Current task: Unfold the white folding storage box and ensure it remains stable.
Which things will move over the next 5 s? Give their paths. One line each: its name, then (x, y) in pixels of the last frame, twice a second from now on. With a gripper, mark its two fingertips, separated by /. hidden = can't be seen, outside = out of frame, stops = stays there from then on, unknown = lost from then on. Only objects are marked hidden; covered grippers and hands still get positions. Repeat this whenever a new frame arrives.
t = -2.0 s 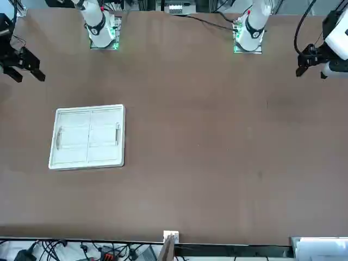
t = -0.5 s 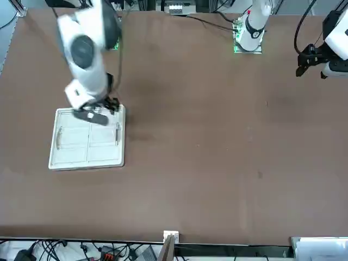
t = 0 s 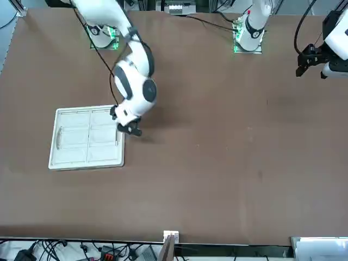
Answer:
white folding storage box: (88, 138) (88, 138) (88, 138) (88, 138) (88, 138) (88, 137) (87, 137) (86, 136) (84, 135) (83, 134) (81, 133)
left gripper: (113, 119)/(111, 113) (117, 131)/(117, 124) (117, 132)/(115, 127) (117, 133)/(115, 129) (117, 133)/(116, 129) (118, 133)/(117, 130) (118, 132)/(116, 130) (116, 131)/(114, 128) (115, 128)/(113, 126) (114, 126)/(112, 123) (112, 125)/(110, 122)

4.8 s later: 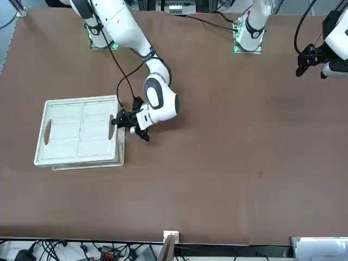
white folding storage box: (82, 133) (81, 133) (80, 134) (79, 133) (77, 132) (77, 132) (76, 131) stops
left gripper: (113, 125)/(111, 122) (111, 125)/(110, 123) (111, 126)/(109, 124) (110, 125)/(108, 123) (109, 125)/(108, 123) (109, 125)/(107, 122) (109, 123)/(107, 121) (109, 120)/(107, 118) stops

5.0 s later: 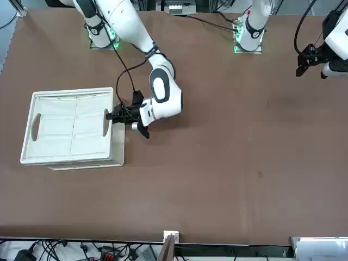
left gripper: (108, 119)/(106, 116) (108, 119)/(106, 116) (110, 120)/(106, 114) (112, 120)/(106, 112) (108, 118)/(99, 112) (97, 117)/(91, 112) (77, 123)/(81, 110) (86, 129)/(89, 123) (94, 131)/(96, 128) (100, 128)/(102, 126) (107, 126)/(109, 123)

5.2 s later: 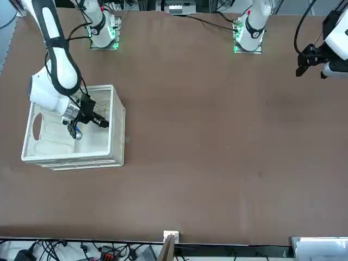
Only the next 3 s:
left gripper: (107, 127)/(109, 125) (98, 126)/(99, 123) (70, 122)/(71, 119) (64, 120)/(65, 117) (57, 119)/(58, 116) (47, 113)/(49, 109) (40, 102)/(42, 98)

